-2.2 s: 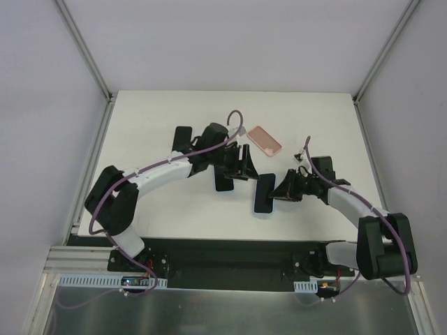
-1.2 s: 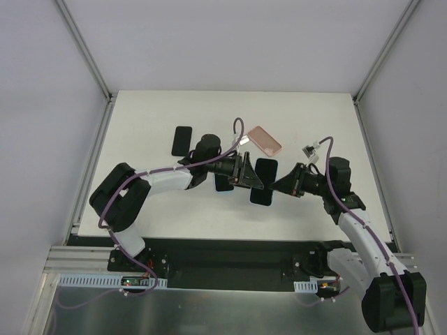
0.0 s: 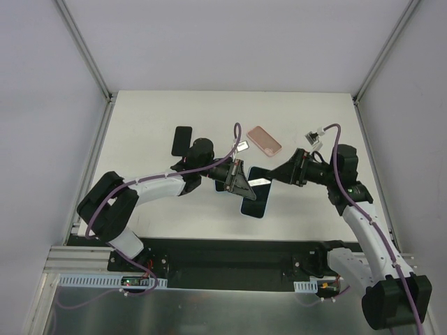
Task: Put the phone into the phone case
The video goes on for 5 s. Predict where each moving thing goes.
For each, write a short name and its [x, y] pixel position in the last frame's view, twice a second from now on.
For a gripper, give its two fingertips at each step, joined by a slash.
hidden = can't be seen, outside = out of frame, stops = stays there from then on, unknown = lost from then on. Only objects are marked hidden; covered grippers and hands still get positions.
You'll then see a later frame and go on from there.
phone in light blue case: [256, 192] [256, 192] [256, 193] [256, 181] [257, 170] [256, 172] [255, 174] [243, 173] [223, 171] [206, 171] [202, 174]
robot's left gripper: [256, 196]/[257, 196] [256, 196]/[256, 196] [255, 197]/[255, 197] [256, 185]/[256, 185] [258, 173]/[258, 173] [257, 176]/[257, 176] [255, 177]/[255, 177] [253, 181]/[253, 181] [232, 180]/[234, 180] [205, 176]/[206, 175] [200, 177]/[202, 176]
robot's right gripper: [267, 174]/[274, 176] [264, 175]/[267, 176] [266, 177]/[267, 177] [264, 197]/[269, 192] [261, 202]/[265, 198] [259, 199]/[262, 196] [259, 196]/[260, 196] [258, 195]/[261, 195] [263, 193]/[277, 194] [268, 192]/[285, 193] [269, 192]/[287, 193]

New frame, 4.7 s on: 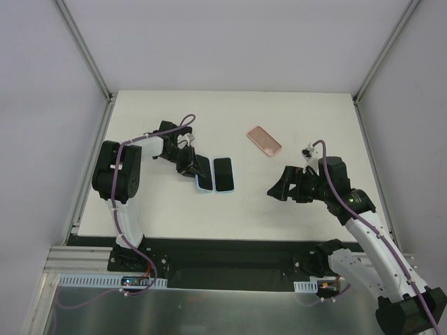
pink phone case: [264, 141] [264, 141] [264, 141] [264, 141] [264, 141] [264, 141] [264, 141] [264, 141] [261, 144] [266, 166] [272, 184]
robot's left gripper: [203, 176]/[205, 175] [196, 180]/[201, 177] [176, 159]/[197, 154] [170, 137]/[191, 136] [170, 145]/[190, 145] [175, 145]/[188, 145] [180, 146]/[190, 145] [178, 146]/[198, 143] stops
robot's right gripper: [269, 192]/[286, 193] [269, 192]/[287, 193] [270, 194]/[287, 194] [270, 190]/[288, 190] [270, 189]/[288, 189] [279, 154]/[299, 157] [279, 150]/[292, 156] [274, 148]/[287, 154] [279, 153]/[279, 153] [285, 163]/[285, 163] [291, 174]/[291, 174]

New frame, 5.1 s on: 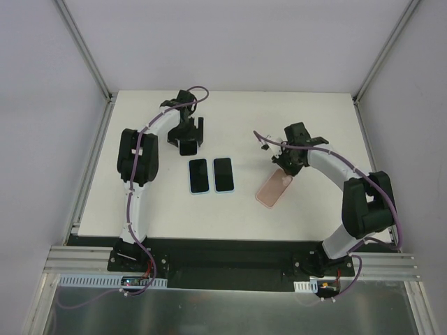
black phone: [188, 141] [188, 141] [190, 142] [204, 149] [214, 148] [219, 149] [223, 152] [232, 158] [258, 172] [280, 187] [281, 189]
robot's left gripper: [178, 146]/[199, 146] [180, 146]/[195, 146] [184, 148]/[199, 149] [198, 155]/[213, 156] [206, 152]/[221, 154] [212, 158]/[228, 160] [215, 158]/[230, 159] [215, 159]/[234, 160] [224, 162]/[242, 164] [245, 176]/[248, 177] [252, 187]/[253, 187]
robot's right gripper: [287, 173]/[288, 172] [283, 172]/[286, 168] [260, 150]/[272, 147] [240, 154]/[251, 160] [233, 145]/[242, 152] [231, 146]/[238, 152] [229, 150]/[234, 155] [231, 152]/[232, 152] [265, 166]/[265, 166] [286, 185]/[286, 185] [287, 187]/[287, 187]

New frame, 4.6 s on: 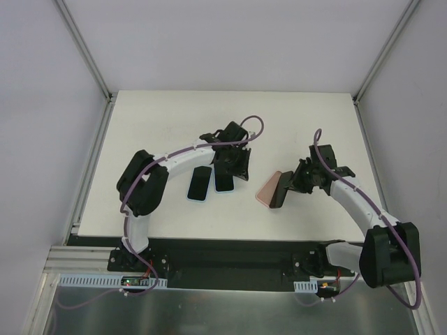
black phone: [281, 190] [281, 189] [277, 188] [273, 187] [268, 187] [271, 191] stops
robot's left gripper: [248, 179]/[248, 179] [254, 190]/[254, 190] [262, 199]/[263, 199] [254, 187]/[257, 187] [255, 189]/[258, 189] [253, 188]/[260, 189] [252, 188]/[261, 188] [254, 188]/[263, 189] [258, 192]/[265, 192] [261, 198]/[266, 198] [260, 200]/[268, 200]
robot's right gripper: [286, 187]/[286, 187] [287, 186]/[287, 186] [282, 184]/[282, 184] [279, 183]/[279, 183] [273, 183]/[273, 183] [273, 188]/[278, 191] [281, 185]/[289, 188] [279, 195]/[281, 196] [279, 194]/[282, 195] [277, 193]/[283, 195] [280, 185]/[288, 188]

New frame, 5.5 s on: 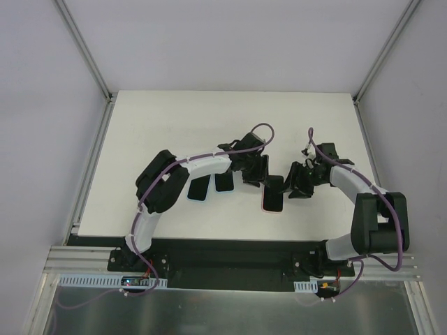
robot's left gripper: [260, 186]/[269, 185] [263, 191]/[269, 191] [264, 192]/[266, 192] [263, 193]/[265, 193] [263, 194]/[265, 193] [262, 195]/[265, 194] stops
robot's right gripper: [280, 192]/[289, 196] [278, 191]/[286, 195] [271, 190]/[283, 197] [270, 188]/[280, 196] [272, 187]/[278, 194] [275, 191]/[277, 193] [273, 187]/[278, 191] [274, 193]/[278, 197] [279, 199]/[279, 200] [276, 201]/[280, 205] [277, 205]/[277, 205]

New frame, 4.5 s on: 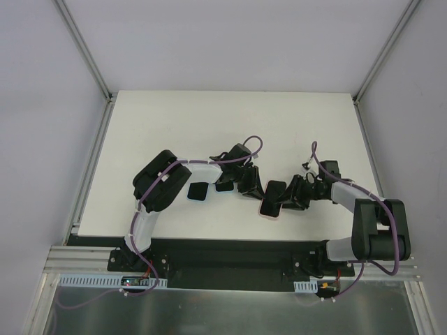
black phone: [272, 199] [271, 196] [270, 188] [268, 179] [266, 177] [266, 175] [265, 174] [262, 177] [258, 187] [257, 195] [257, 198]
pink phone case: [272, 200] [271, 198] [270, 188] [268, 179] [266, 177] [266, 175] [265, 174] [262, 177] [258, 187] [257, 195] [257, 198]
robot's left gripper: [262, 198]/[265, 197] [260, 198]/[265, 197] [248, 182]/[260, 181] [253, 187]/[262, 186] [265, 182]/[266, 182] [265, 180]/[266, 179] [264, 178]/[264, 178] [262, 179]/[263, 179] [254, 192]/[255, 192] [255, 199]/[256, 199] [254, 202]/[255, 202]
robot's right gripper: [276, 202]/[280, 205] [277, 205]/[277, 205] [277, 194]/[277, 194] [276, 186]/[276, 186] [272, 186]/[274, 187] [268, 190]/[270, 192] [267, 190]/[268, 191] [266, 189]/[269, 191] [266, 182]/[273, 186] [267, 179]/[268, 180] [266, 183]/[269, 185]

